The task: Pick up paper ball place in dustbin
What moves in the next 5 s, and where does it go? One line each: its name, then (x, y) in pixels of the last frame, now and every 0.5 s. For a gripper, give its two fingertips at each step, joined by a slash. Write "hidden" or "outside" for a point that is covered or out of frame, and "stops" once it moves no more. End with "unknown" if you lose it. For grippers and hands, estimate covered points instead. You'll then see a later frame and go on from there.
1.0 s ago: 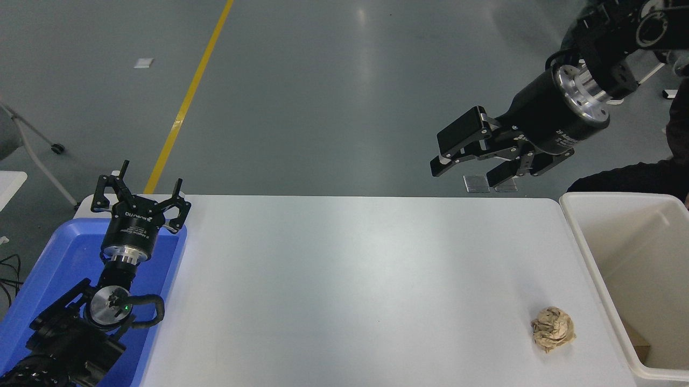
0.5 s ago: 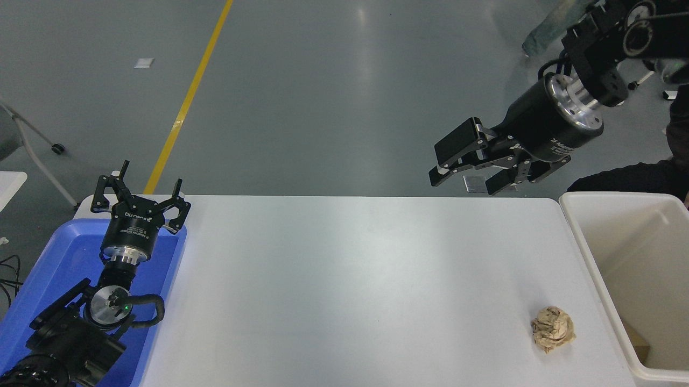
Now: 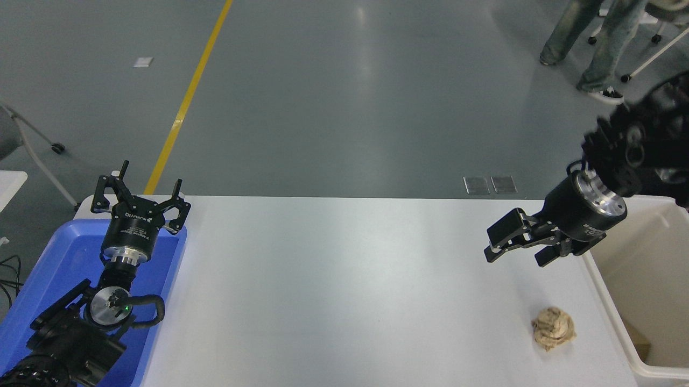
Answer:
crumpled brown paper ball: (553, 329) (553, 329) (553, 326) (552, 313) (570, 252) (595, 204) (632, 196) (686, 210) (643, 264) (627, 279) hidden
robot's right gripper: (491, 255)/(538, 259) (535, 310)/(576, 310) (543, 327)/(565, 326) (548, 326)/(548, 326) (572, 261)/(572, 261) (603, 193)/(603, 193) (643, 185)/(643, 185) outside (644, 262)/(655, 265) (617, 272)/(665, 286) (623, 223)/(674, 226)

